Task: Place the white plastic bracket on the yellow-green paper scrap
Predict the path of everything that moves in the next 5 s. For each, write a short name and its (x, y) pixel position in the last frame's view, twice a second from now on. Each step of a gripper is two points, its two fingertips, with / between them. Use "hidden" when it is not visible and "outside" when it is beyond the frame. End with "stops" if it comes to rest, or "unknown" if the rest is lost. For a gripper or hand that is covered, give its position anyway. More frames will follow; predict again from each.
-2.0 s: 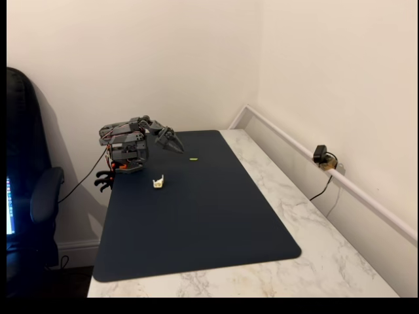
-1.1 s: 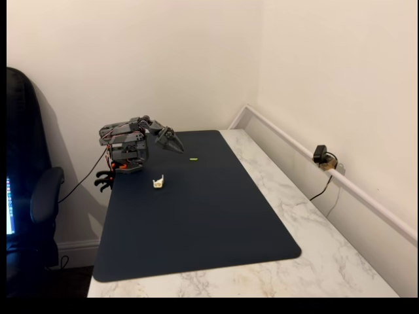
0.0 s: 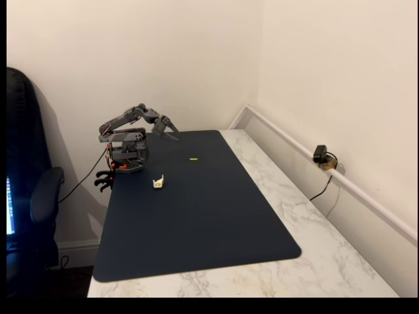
white plastic bracket: (158, 183) (158, 183) (158, 183) (158, 183) (158, 183) (158, 183) (158, 183) (158, 182) (158, 180) (157, 178) (164, 169)
grey robot gripper: (179, 141)/(181, 139) (185, 134)/(189, 132) (180, 143)/(189, 140) (166, 154)/(180, 150) (156, 164)/(174, 158) (154, 174)/(173, 167) (153, 181)/(172, 174) (151, 181)/(170, 175) (152, 182)/(167, 177) (153, 182)/(164, 178) (161, 175)/(170, 172)

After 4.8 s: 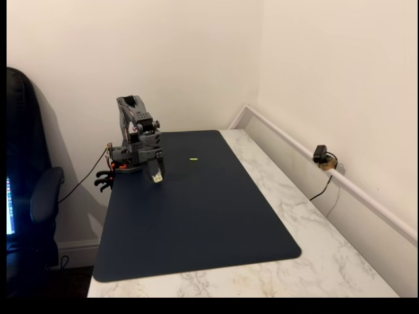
white plastic bracket: (157, 177) (172, 161) (185, 148) (191, 143) (191, 145) (192, 148) (192, 151) (191, 154) stops
grey robot gripper: (154, 183)/(163, 179) (168, 166)/(179, 163) (181, 153)/(191, 150) (187, 148)/(196, 145) (188, 150)/(195, 147) (189, 153)/(195, 149) (190, 156)/(195, 151) (190, 156)/(197, 152) (192, 150)/(199, 147) (193, 145)/(198, 144) (190, 146)/(193, 145)

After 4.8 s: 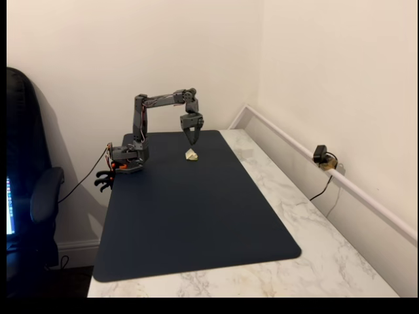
grey robot gripper: (192, 145)/(194, 144) (188, 147)/(190, 146) (184, 150)/(186, 148) (181, 153)/(182, 151) stops

